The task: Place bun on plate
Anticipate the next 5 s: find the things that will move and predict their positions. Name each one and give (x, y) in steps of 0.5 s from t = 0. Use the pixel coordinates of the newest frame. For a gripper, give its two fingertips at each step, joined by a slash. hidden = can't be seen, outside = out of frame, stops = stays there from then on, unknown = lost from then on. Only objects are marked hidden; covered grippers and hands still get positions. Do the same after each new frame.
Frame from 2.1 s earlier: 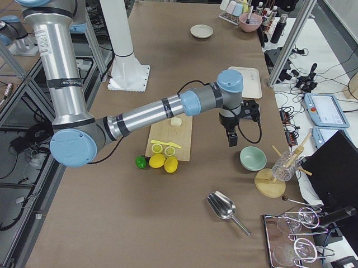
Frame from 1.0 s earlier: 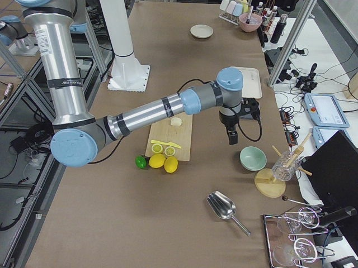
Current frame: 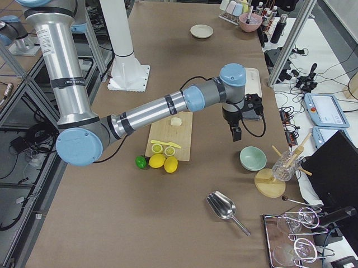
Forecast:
round cream plate: (201, 31) (201, 31) (201, 31) (201, 31) (201, 31) (201, 31) (201, 31) (201, 31) (204, 32) (214, 32) (220, 37)
robot's left gripper: outside (215, 2)/(213, 6) (214, 11)/(211, 14) (211, 18)/(208, 22) (210, 22)/(206, 25) (208, 24)/(205, 27) (207, 26)/(204, 28) (206, 27)/(204, 29) (206, 27)/(206, 28) (217, 24)/(217, 24) (221, 29)/(221, 29)
robot's right gripper: (230, 124)/(235, 140) (233, 122)/(239, 138) (233, 122)/(239, 137) (234, 121)/(240, 136) (234, 121)/(240, 137) (233, 122)/(240, 137) (234, 121)/(240, 136) (234, 119)/(241, 134) (233, 118)/(240, 133) (232, 118)/(239, 133) (231, 117)/(237, 132)

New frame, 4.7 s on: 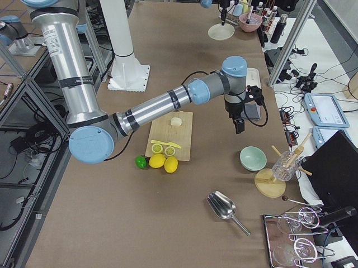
round cream plate: (221, 32) (218, 42) (208, 60) (200, 72) (198, 76) (196, 80) stops
robot's left gripper: (222, 25)/(221, 25) (218, 35)/(218, 35) (208, 55)/(208, 55) (197, 66)/(197, 67) (194, 67)/(194, 68) (202, 55)/(201, 58) (216, 38)/(215, 40) (226, 28)/(225, 31) (227, 27)/(226, 31) (228, 27)/(226, 31) (230, 25)/(228, 29)
robot's right gripper: (232, 118)/(238, 133) (230, 117)/(237, 131) (229, 116)/(236, 130) (228, 114)/(235, 128) (227, 112)/(234, 126) (224, 107)/(231, 121) (214, 97)/(221, 110) (202, 103)/(206, 116) (192, 108)/(194, 120) (183, 112)/(185, 123) (176, 116)/(178, 127)

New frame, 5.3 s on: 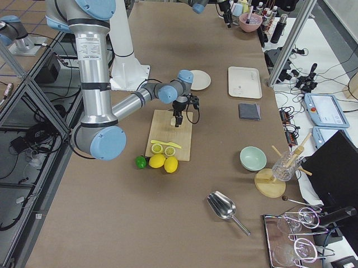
small pale bun: (176, 121) (176, 121) (180, 116) (192, 99) (199, 83) (203, 72) (199, 73) (197, 74) (195, 74) (193, 75) hidden
robot's left gripper: (231, 23)/(229, 28) (230, 23)/(229, 27) (231, 22)/(229, 27) (231, 23)/(229, 27) (231, 22)/(229, 27) (230, 22)/(228, 27) (230, 22)/(229, 27) (231, 21)/(229, 26) (231, 21)/(230, 26) (231, 20)/(230, 25) (232, 12)/(232, 17)
robot's right gripper: (174, 116)/(176, 127) (175, 118)/(176, 125) (177, 119)/(177, 120) (191, 98)/(191, 100) (201, 76)/(201, 77) (203, 72)/(203, 72) (198, 73)/(198, 74) (194, 71)/(196, 75) (192, 65)/(198, 74) (195, 63)/(201, 72) (212, 66)/(219, 76)

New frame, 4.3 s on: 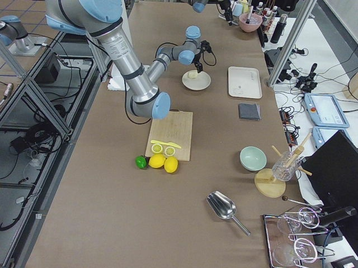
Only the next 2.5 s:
robot's left gripper: (231, 21)/(230, 25) (232, 16)/(231, 21) (233, 3)/(234, 8) outside outside outside
robot's right gripper: (193, 64)/(199, 73) (206, 65)/(212, 75) (224, 70)/(233, 80) (238, 83)/(249, 93) (245, 105)/(254, 118) (245, 119)/(252, 133)

